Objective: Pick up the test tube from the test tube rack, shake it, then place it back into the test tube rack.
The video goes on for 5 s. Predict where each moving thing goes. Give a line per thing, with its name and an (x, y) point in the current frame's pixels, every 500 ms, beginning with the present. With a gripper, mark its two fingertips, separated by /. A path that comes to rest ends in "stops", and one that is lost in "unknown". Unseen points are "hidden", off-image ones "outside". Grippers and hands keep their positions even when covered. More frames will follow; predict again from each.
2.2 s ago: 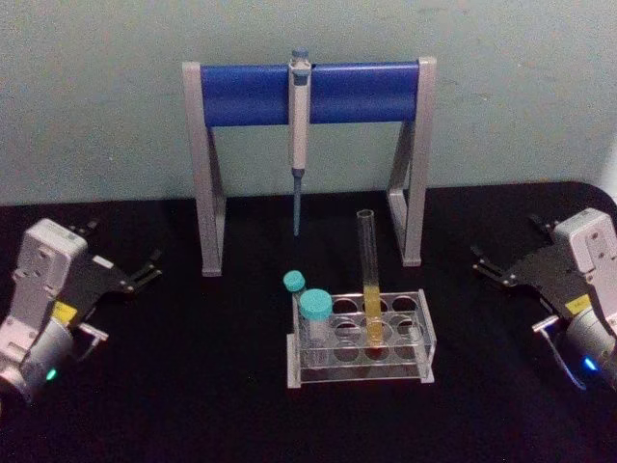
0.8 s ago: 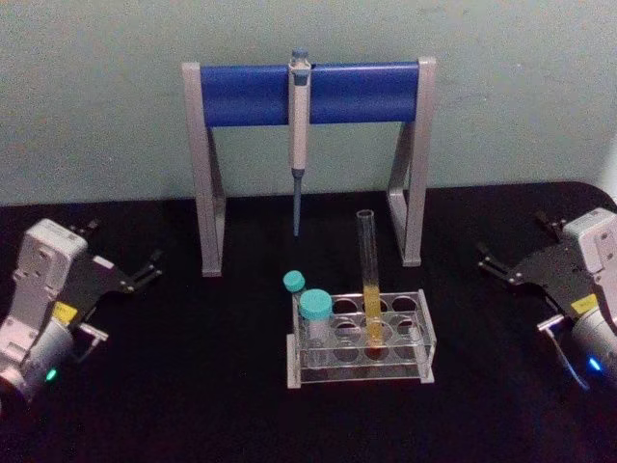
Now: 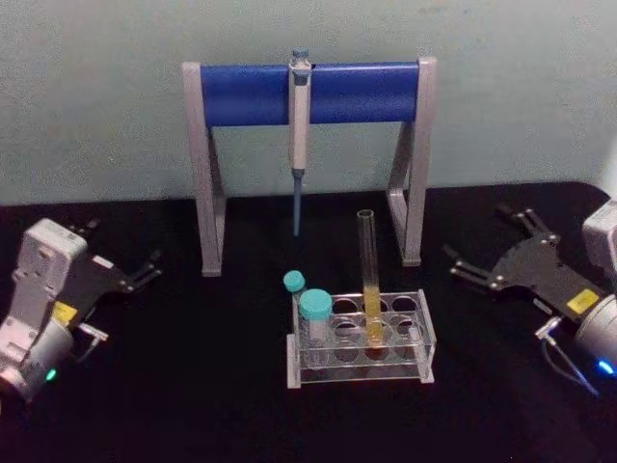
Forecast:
glass test tube with yellow liquid: (370, 285) (370, 285) (370, 285) (370, 285) (370, 285) (370, 285) (373, 283) (377, 281) (379, 265) (384, 233) (389, 208)
robot's right gripper: (452, 246)/(504, 206) (396, 259)/(439, 216) (363, 253)/(403, 215) (348, 253)/(386, 217) (349, 251)/(387, 217) (352, 248)/(384, 220) (361, 240)/(376, 227) (364, 238)/(374, 229) (364, 234)/(373, 225) (381, 186)/(391, 177) (383, 173)/(394, 163)

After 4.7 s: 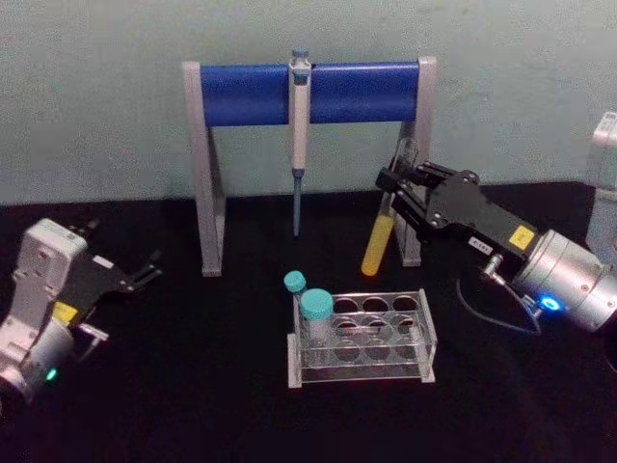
glass test tube with yellow liquid: (389, 206) (389, 210) (373, 233) (419, 246) (436, 205) (400, 189) (413, 228) (429, 233) (413, 206) (393, 222) (419, 236)
robot's right gripper: (387, 170)/(397, 160) (382, 175)/(392, 164) (370, 192)/(379, 180) (398, 225)/(406, 210) (423, 175)/(434, 162) (403, 148)/(414, 139) (399, 186)/(405, 175) (422, 205)/(430, 191) (406, 170)/(418, 158) (378, 179)/(387, 168) (409, 219)/(416, 205)

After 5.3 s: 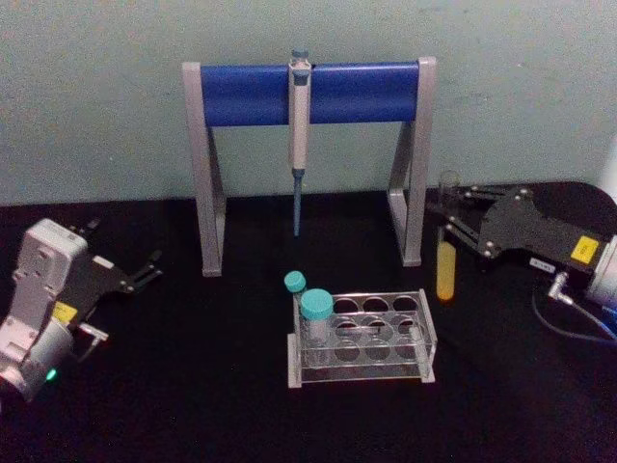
glass test tube with yellow liquid: (447, 235) (433, 199) (400, 209) (410, 235) (405, 231) (400, 227) (392, 240) (383, 257) (377, 271) (373, 280) (372, 281)
robot's right gripper: (432, 205)/(441, 192) (430, 161)/(442, 150) (387, 172)/(396, 161) (416, 198)/(425, 185) (431, 171)/(441, 160) (398, 185)/(408, 174) (387, 205)/(396, 195) (377, 219)/(385, 209) (367, 234)/(376, 224) (362, 243)/(370, 233) (361, 248)/(369, 238)

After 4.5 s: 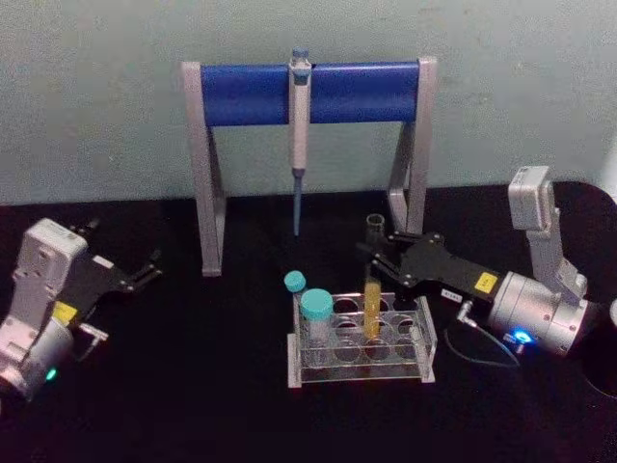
robot's right gripper: (362, 243)/(370, 233) (361, 248)/(369, 238) (362, 248)/(370, 238) (358, 251)/(371, 234) (350, 260)/(378, 225) (349, 259)/(382, 219) (417, 177)/(471, 150) (455, 233)/(511, 215) (456, 241)/(512, 224) stops

